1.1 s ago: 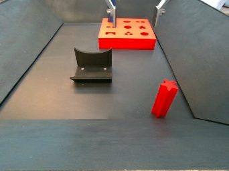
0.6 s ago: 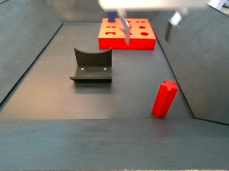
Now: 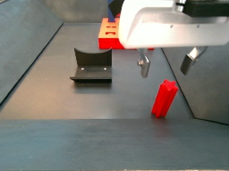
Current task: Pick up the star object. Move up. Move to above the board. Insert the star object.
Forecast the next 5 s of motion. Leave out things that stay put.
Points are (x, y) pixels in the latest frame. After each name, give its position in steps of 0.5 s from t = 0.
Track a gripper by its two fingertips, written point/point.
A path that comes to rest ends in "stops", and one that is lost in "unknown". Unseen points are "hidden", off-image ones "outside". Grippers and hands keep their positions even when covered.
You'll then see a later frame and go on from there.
red star-shaped peg: (165, 99) (165, 99) (165, 99) (163, 98) (165, 97) (168, 88) (176, 71) (190, 49) (196, 27) (174, 9) (155, 1)
gripper: (147, 76)/(181, 73) (155, 95)/(189, 90) (150, 101)/(183, 94) (160, 98)/(175, 95) (162, 98)/(177, 94) (164, 87)/(179, 85) (171, 75)/(188, 72) (190, 50)/(208, 50) (205, 17)/(226, 19) outside outside

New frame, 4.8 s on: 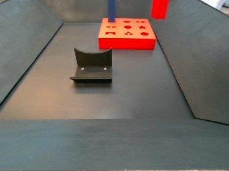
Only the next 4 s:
red star-shaped peg: (161, 2) (146, 0) hidden hidden hidden (141, 2) (141, 8) (142, 13) (142, 17)
gripper: outside outside outside outside outside outside (136, 3)/(146, 2) (136, 10)/(145, 10) (139, 11)/(148, 11)

